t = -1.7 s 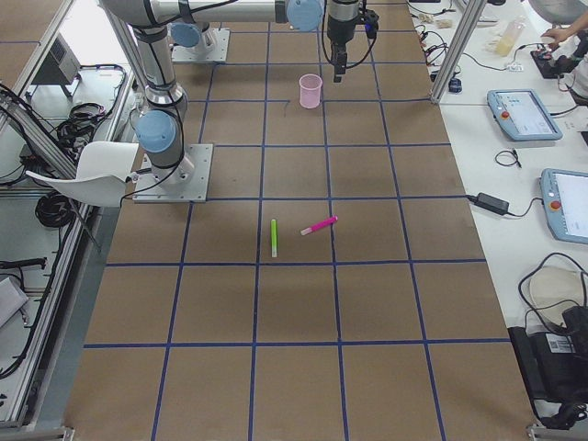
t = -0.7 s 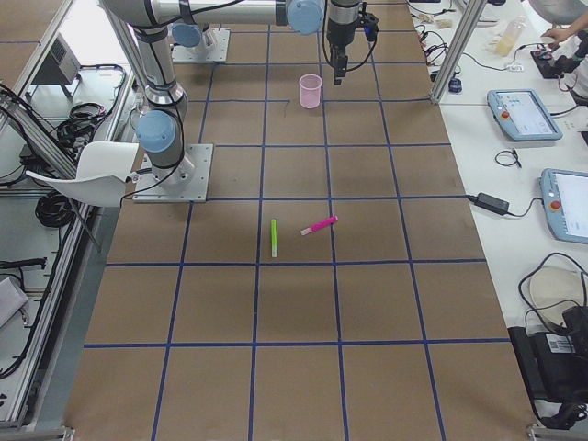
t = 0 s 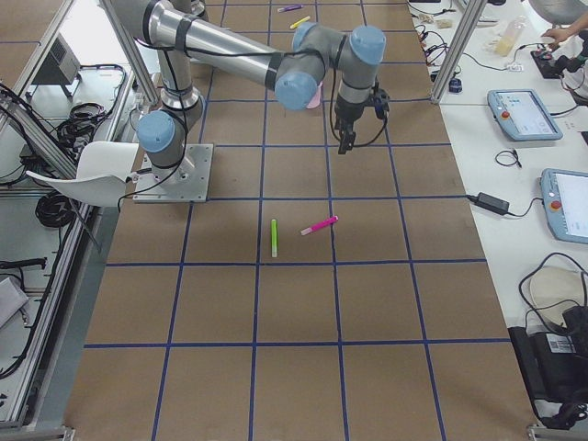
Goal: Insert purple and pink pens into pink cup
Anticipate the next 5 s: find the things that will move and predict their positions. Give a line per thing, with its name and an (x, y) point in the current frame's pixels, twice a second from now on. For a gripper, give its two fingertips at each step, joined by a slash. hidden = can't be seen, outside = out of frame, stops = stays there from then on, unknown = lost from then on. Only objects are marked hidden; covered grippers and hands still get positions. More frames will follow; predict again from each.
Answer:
pink pen: (319, 225) (319, 225) (319, 225) (319, 225) (323, 224) (328, 223) (332, 222) (346, 162) (361, 97) (354, 75) (337, 72)
robot's left gripper: outside outside outside outside/(305, 2) (288, 5)/(297, 12) (289, 8)/(298, 15) (291, 11)/(297, 15) (291, 12)/(294, 15) (292, 12)/(293, 13) (294, 6)/(295, 7) outside
robot's right gripper: (338, 131)/(342, 154) (340, 188)/(346, 210) (331, 206)/(337, 227) (327, 212)/(332, 231) (327, 216)/(332, 232) (328, 222)/(330, 228) (341, 220)/(342, 224) (374, 167)/(376, 171) (378, 87)/(380, 90) (355, 62)/(357, 65) (337, 55)/(338, 58)

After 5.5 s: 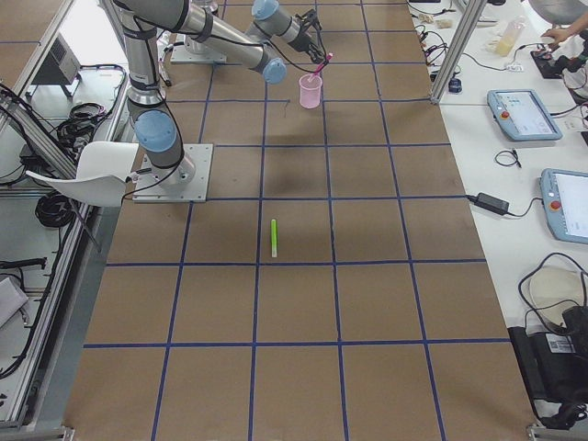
pink pen: (320, 68) (316, 77) (313, 86) hidden hidden hidden hidden (312, 87) stops
purple pen: hidden hidden (303, 12) hidden hidden hidden hidden (309, 77) (309, 81) (310, 86) (311, 88)
robot's left gripper: outside outside (307, 8)/(309, 8) (310, 20)/(312, 21) (311, 43)/(313, 43) (307, 61)/(309, 61) (306, 65)/(308, 65) (309, 67)/(311, 68) (308, 72)/(309, 72) (302, 66)/(320, 67) (303, 33)/(324, 38)
robot's right gripper: (326, 61)/(327, 64) (324, 68)/(325, 71) (327, 65)/(331, 76) (342, 77)/(346, 92) (361, 100)/(366, 117) (362, 88)/(367, 106) (341, 82)/(345, 101) stops

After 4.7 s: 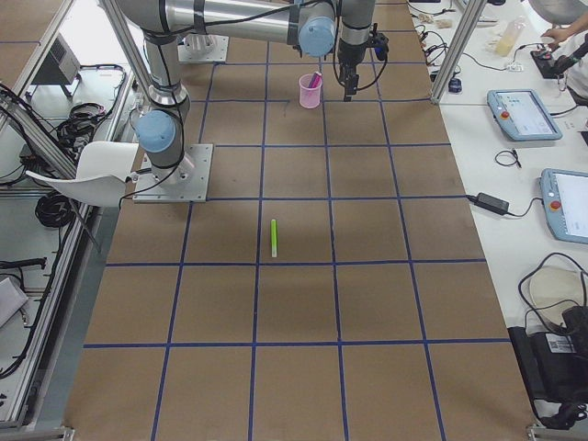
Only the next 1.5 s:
robot's left gripper: (302, 56)/(324, 58) (301, 14)/(321, 22) outside outside
robot's right gripper: (342, 82)/(347, 101) (343, 81)/(348, 100) (344, 74)/(346, 93) (342, 68)/(344, 86)

